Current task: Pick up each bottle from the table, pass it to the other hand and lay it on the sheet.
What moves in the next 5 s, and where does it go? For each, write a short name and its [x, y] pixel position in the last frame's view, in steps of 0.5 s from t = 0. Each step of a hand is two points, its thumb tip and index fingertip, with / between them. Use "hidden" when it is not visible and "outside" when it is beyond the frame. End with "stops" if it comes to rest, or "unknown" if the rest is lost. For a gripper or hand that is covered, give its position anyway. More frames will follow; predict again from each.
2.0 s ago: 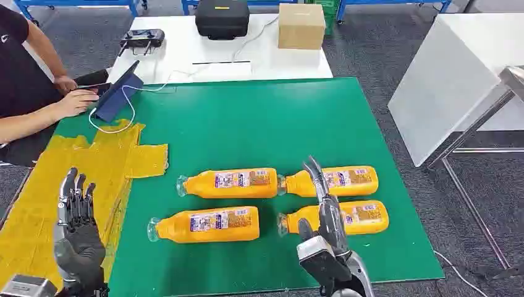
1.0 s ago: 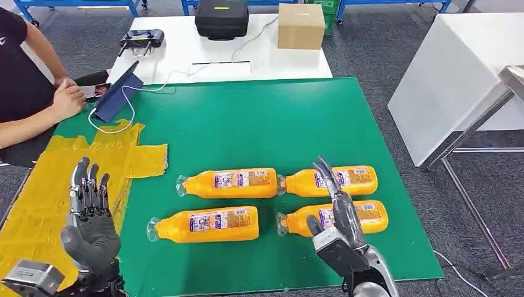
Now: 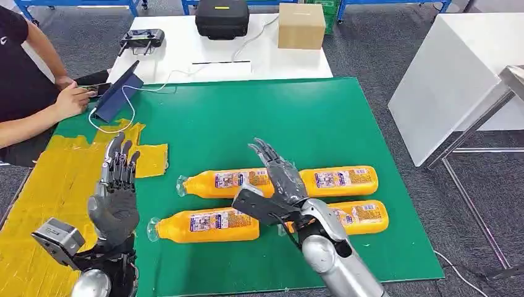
orange detergent bottle: [206, 225] [206, 225] [206, 225] [206, 225] [206, 225] [209, 220] [212, 215] [217, 208] [219, 185] [197, 184] [169, 198]
left robot hand: [93, 199]/[121, 134] [95, 197]/[124, 132] [97, 190]/[125, 129] [99, 183]/[126, 125] [101, 176]/[127, 121] [84, 178]/[105, 128] [67, 179]/[84, 134] [71, 186]/[77, 148] [99, 219]/[107, 178] [136, 234]/[131, 190] [155, 233]/[143, 181]
right robot hand: [245, 189]/[249, 144] [230, 195]/[235, 153] [222, 211]/[227, 172] [213, 228]/[219, 191] [205, 244]/[210, 210] [212, 238]/[219, 206] [218, 231]/[227, 203] [227, 226]/[235, 198] [237, 220]/[241, 176] [227, 219]/[224, 173] [210, 225]/[200, 186]

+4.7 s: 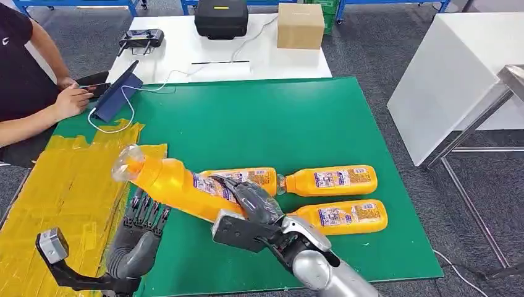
orange detergent bottle: [182, 189] [161, 204] [147, 211] [133, 216] [123, 203] [108, 187] [111, 186] [114, 184] [117, 183] [95, 175] [65, 163]
left robot hand: [152, 235]/[139, 190] [157, 233]/[146, 174] [154, 230]/[142, 178] [148, 226]/[136, 186] [146, 209]/[117, 177] [140, 188]/[92, 165] [143, 187]/[110, 161] [145, 186]/[129, 157] [147, 185]/[144, 153] [156, 170]/[157, 142] [157, 160]/[161, 131]
right robot hand: [219, 219]/[210, 176] [204, 229]/[193, 192] [190, 233]/[181, 198] [178, 235]/[170, 202] [209, 220]/[208, 181] [246, 200]/[254, 156] [243, 194]/[251, 153] [240, 187]/[249, 149] [237, 183]/[247, 148] [241, 194]/[243, 157] [244, 202]/[241, 165]
human hand (person's right) on the left: [77, 84]/[93, 94] [77, 84]/[94, 94] [77, 84]/[94, 94] [77, 84]/[94, 94] [78, 82]/[98, 91] [79, 80]/[102, 89] [75, 97]/[93, 104] [71, 113]/[83, 119] [78, 138]/[82, 148] [78, 157]/[75, 174] [68, 146]/[65, 164]

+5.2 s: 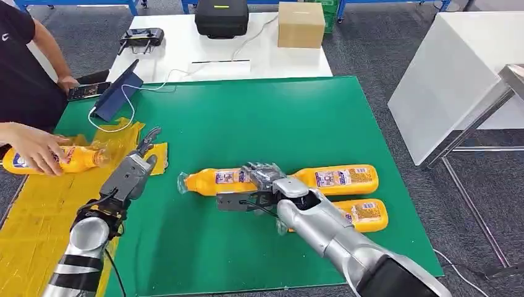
orange detergent bottle: [54, 159] [98, 88] [129, 60] [151, 61] [160, 62] stops
orange detergent bottle: [230, 181] [232, 188] [226, 177] [214, 154] [193, 155] [164, 173] [136, 191] [122, 198] [118, 197] [114, 197] [84, 230]
left robot hand: [153, 160]/[160, 128] [147, 165]/[167, 126] [132, 173]/[154, 131] [112, 183]/[130, 141] [112, 191]/[121, 145] [127, 199]/[123, 146] [142, 206]/[125, 147] [143, 211]/[126, 152] [135, 214]/[127, 160] [126, 217]/[127, 168] [111, 242]/[106, 204]
right robot hand: [244, 203]/[242, 167] [246, 208]/[249, 174] [243, 201]/[249, 164] [236, 186]/[245, 142] [222, 190]/[228, 143] [203, 206]/[202, 158] [184, 222]/[176, 173] [184, 229]/[176, 178] [197, 231]/[192, 175] [209, 232]/[209, 173] [260, 242]/[269, 177]
human hand (person's right) on the left: [71, 140]/[68, 160] [88, 68]/[98, 81] [102, 34]/[116, 44] [113, 27]/[126, 35] [98, 27]/[111, 35] [66, 32]/[78, 41] [34, 37]/[46, 47] [23, 42]/[35, 52] [25, 47]/[38, 56] [27, 52]/[41, 61] [26, 51]/[39, 59]
human hand (person's left) on the right: [79, 84]/[70, 92] [81, 85]/[72, 92] [80, 85]/[72, 91] [79, 83]/[71, 89] [69, 75]/[63, 84] [53, 63]/[51, 76] [37, 51]/[39, 68] [28, 47]/[29, 64] [23, 49]/[20, 63] [18, 51]/[12, 61] [15, 49]/[3, 61]

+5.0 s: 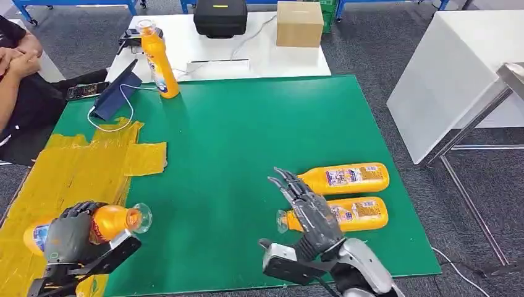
orange detergent bottle: [84, 230] [85, 246] [90, 240] [93, 235] [93, 235] [93, 235] [93, 235] [68, 206] [58, 180] [95, 126] [133, 76]
orange detergent bottle: [335, 216] [335, 216] [335, 216] [335, 216] [335, 216] [335, 216] [335, 216] [335, 216] [347, 226] [353, 240] [356, 252]
left robot hand: [111, 242]/[106, 204] [111, 257]/[115, 218] [115, 246]/[119, 200] [106, 214]/[111, 173] [70, 220]/[83, 167] [65, 216]/[78, 163] [59, 213]/[74, 159] [59, 206]/[76, 152] [62, 197]/[82, 147] [64, 191]/[84, 142] [66, 187]/[86, 139]
right robot hand: [260, 242]/[269, 177] [327, 249]/[326, 189] [347, 257]/[342, 197] [350, 266]/[350, 209] [359, 261]/[363, 206] [353, 249]/[360, 200] [347, 236]/[357, 194] [347, 244]/[345, 200] [359, 248]/[356, 210] [365, 260]/[360, 219] [368, 271]/[363, 228]
human hand (person's right) on the left: [26, 51]/[39, 59] [30, 48]/[43, 57] [6, 52]/[34, 65] [18, 54]/[37, 62] [16, 56]/[34, 64] [43, 118]/[47, 135] [69, 180]/[61, 207] [58, 188]/[40, 209] [65, 162]/[59, 182] [99, 116]/[103, 130] [129, 73]/[141, 83]
human hand (person's left) on the right: [15, 49]/[3, 61] [18, 46]/[6, 59] [34, 48]/[48, 75] [25, 47]/[26, 63] [26, 51]/[23, 70] [48, 68]/[43, 83] [70, 84]/[63, 96] [84, 83]/[74, 91] [87, 82]/[77, 89] [84, 81]/[75, 87] [81, 80]/[74, 86]

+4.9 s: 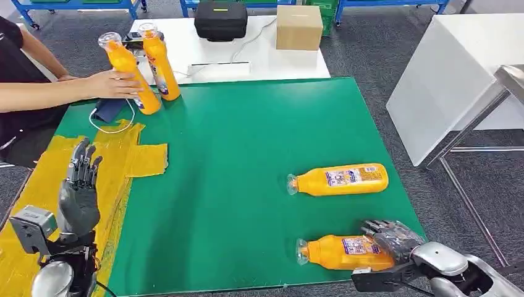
orange detergent bottle: [356, 252] [355, 251] [323, 241] [271, 224] [219, 208] [194, 206] [169, 203] [165, 203] [165, 204] [132, 209] [102, 214]
left robot hand: [65, 187]/[85, 139] [67, 187]/[87, 140] [88, 196]/[104, 147] [124, 211]/[131, 158] [159, 226]/[159, 170] [171, 225]/[166, 164] [183, 225]/[173, 158] [180, 220]/[169, 173] [179, 221]/[169, 174] [148, 227]/[145, 183] [121, 233]/[124, 192]
right robot hand: [368, 272]/[362, 227] [367, 270]/[365, 229] [340, 262]/[339, 220] [295, 248]/[292, 203] [250, 235]/[246, 186] [230, 233]/[223, 185] [211, 231]/[201, 184] [207, 231]/[197, 185] [206, 232]/[196, 186] [264, 208]/[268, 159] [317, 185]/[333, 135]
human hand (person's right) on the left: [129, 74]/[142, 84] [126, 71]/[139, 80] [114, 72]/[127, 81] [95, 76]/[108, 85] [76, 80]/[89, 89] [76, 79]/[87, 90] [75, 79]/[85, 91] [75, 78]/[84, 90] [75, 78]/[84, 90] [76, 79]/[87, 90] [78, 81]/[91, 90]

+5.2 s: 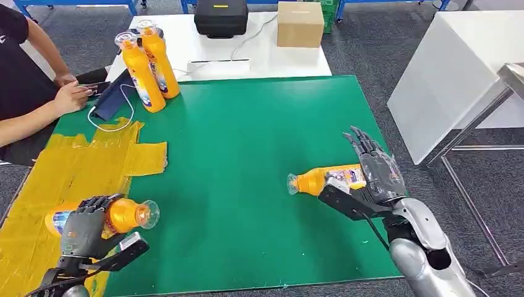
orange detergent bottle: [99, 217] [106, 215] [112, 213] [112, 213] [81, 199] [66, 168] [85, 117] [117, 93] [125, 93] [123, 90] [123, 89]
orange detergent bottle: [341, 180] [341, 180] [341, 180] [341, 180] [341, 180] [340, 180] [336, 182] [331, 184] [330, 184] [290, 176] [268, 185]
left robot hand: [119, 235]/[122, 195] [127, 228]/[131, 189] [135, 222]/[141, 183] [115, 190]/[129, 150] [86, 191]/[105, 135] [84, 190]/[104, 134] [77, 187]/[98, 129] [72, 179]/[95, 121] [73, 174]/[97, 120] [68, 205]/[95, 158] [123, 220]/[120, 169]
right robot hand: [329, 180]/[344, 134] [345, 177]/[361, 137] [362, 174]/[377, 141] [368, 195]/[388, 171] [366, 187]/[386, 160] [360, 187]/[371, 155] [350, 194]/[355, 161] [342, 198]/[341, 166] [341, 199]/[340, 170] [284, 207]/[305, 177] [258, 222]/[287, 188]
human hand (person's right) on the left: [77, 81]/[93, 91] [71, 107]/[84, 118] [65, 134]/[75, 145] [84, 192]/[70, 215] [59, 182]/[61, 198] [72, 152]/[74, 168] [81, 110]/[94, 121] [113, 90]/[130, 99] [99, 87]/[112, 97] [63, 82]/[76, 91] [58, 83]/[70, 92]

